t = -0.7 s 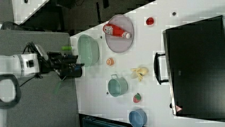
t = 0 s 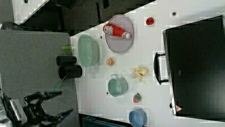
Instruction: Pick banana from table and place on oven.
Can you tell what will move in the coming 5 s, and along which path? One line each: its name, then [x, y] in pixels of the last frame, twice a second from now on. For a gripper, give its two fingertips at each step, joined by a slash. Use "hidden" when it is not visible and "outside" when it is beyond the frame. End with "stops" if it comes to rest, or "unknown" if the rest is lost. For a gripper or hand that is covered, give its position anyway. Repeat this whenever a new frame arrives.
yellow peeled toy banana: [140, 73] [140, 73] [140, 73] [140, 73] [138, 74] [132, 73] [120, 68] [103, 64] [105, 61] [150, 67] [183, 72]
black robot gripper: [62, 92]/[73, 110] [84, 84]/[94, 99] [106, 75]/[115, 89] [127, 67]/[136, 78] [133, 72]/[139, 79] [131, 74]/[136, 78] [119, 69]/[125, 72] [100, 67]/[108, 70] [102, 64]/[113, 67] [146, 70]/[156, 73] [176, 74]/[185, 79]

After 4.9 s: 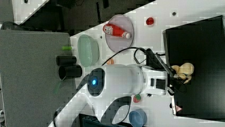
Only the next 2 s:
black robot gripper: [179, 75]/[188, 79] [166, 74]/[176, 82] [149, 72]/[161, 84] [94, 67]/[104, 78] [57, 63]/[66, 74]

